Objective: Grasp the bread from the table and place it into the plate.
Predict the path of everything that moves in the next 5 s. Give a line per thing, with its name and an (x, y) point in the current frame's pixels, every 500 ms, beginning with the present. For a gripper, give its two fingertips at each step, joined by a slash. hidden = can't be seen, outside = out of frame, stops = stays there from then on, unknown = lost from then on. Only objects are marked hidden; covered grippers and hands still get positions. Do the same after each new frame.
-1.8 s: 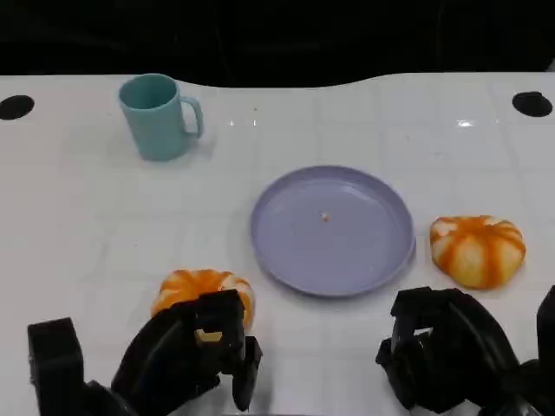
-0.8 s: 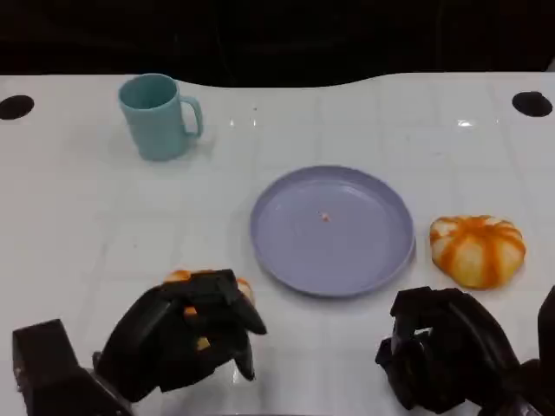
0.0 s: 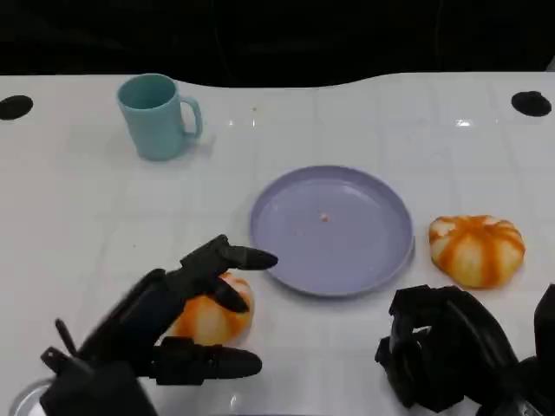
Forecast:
orange-striped bread roll: (204, 308) (204, 308) (204, 308) (204, 308) (204, 308) (204, 307) (203, 302) (203, 294) (201, 290) (197, 279) (192, 264)
left gripper: (261, 364)/(277, 260) (251, 369)/(271, 251) (238, 363)/(258, 250) (227, 356)/(250, 257) (216, 348)/(241, 263) (206, 340)/(234, 268) (202, 330)/(232, 267) (201, 322)/(232, 267) (199, 315)/(228, 270) (194, 305)/(222, 261) (189, 292)/(219, 246)

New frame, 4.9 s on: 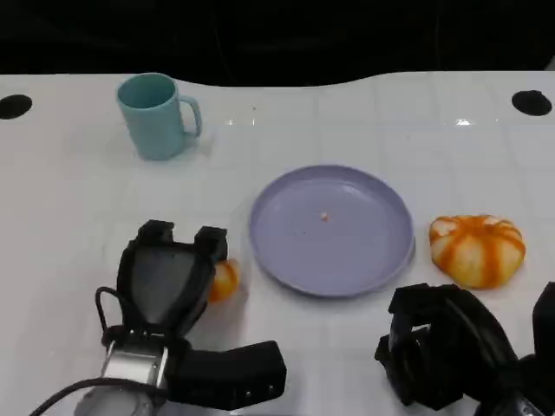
orange-striped bread roll: (192, 273) (194, 229) (225, 214) (255, 198) (283, 190) (304, 208) (322, 225) (327, 236) stops
left gripper: (189, 300)/(219, 254) (188, 258)/(219, 213) (218, 246)/(250, 199) (248, 234)/(281, 184) (275, 228)/(310, 177) (290, 246)/(330, 194) (301, 258)/(349, 191) (315, 260)/(351, 162) (318, 262)/(343, 161) (312, 277)/(329, 192) (294, 297)/(313, 252)

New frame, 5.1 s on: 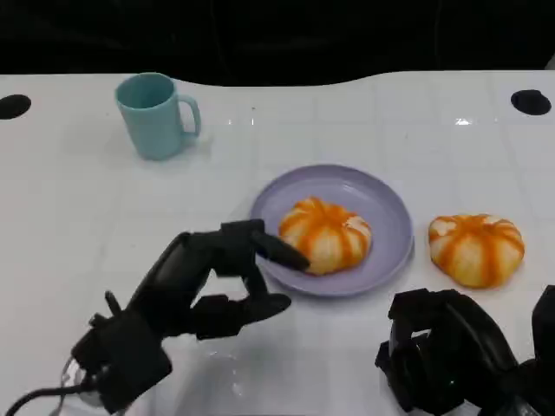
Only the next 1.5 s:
left gripper: (290, 301)/(310, 265) (262, 376)/(273, 324) (255, 401)/(264, 346) (253, 412)/(262, 355)

